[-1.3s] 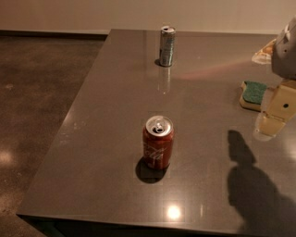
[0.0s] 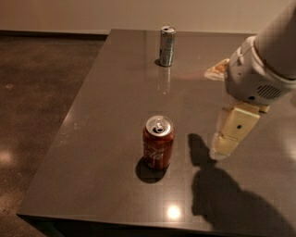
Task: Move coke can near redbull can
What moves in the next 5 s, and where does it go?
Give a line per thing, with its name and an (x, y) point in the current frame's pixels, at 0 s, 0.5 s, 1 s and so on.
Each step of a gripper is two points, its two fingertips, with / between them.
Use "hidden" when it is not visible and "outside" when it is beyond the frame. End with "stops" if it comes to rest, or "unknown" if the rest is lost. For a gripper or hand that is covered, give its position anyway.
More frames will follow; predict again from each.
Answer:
red coke can: (158, 143) (158, 143) (158, 143) (159, 141) (159, 139) (165, 121) (169, 100) (174, 91) (182, 77) (186, 65) (186, 58)
robot gripper: (216, 157)/(206, 75) (190, 173)/(178, 91) (174, 180)/(162, 98) (165, 165)/(158, 107) (155, 150)/(154, 116) (160, 130)/(160, 98) (164, 107)/(165, 79) (168, 98)/(169, 70) (173, 82)/(176, 56) (177, 69)/(180, 47) (178, 61)/(181, 43)

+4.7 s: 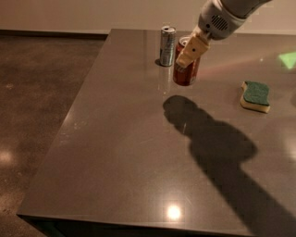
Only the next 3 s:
red coke can: (187, 61) (186, 58) (185, 58) (183, 57) (182, 56) (181, 56) (183, 58)
robot gripper: (178, 64)/(181, 44) (177, 60)/(180, 43) (176, 60)/(179, 44) (175, 58)/(178, 43) (174, 57)/(177, 43) (171, 57)/(176, 40) (166, 60)/(175, 34)

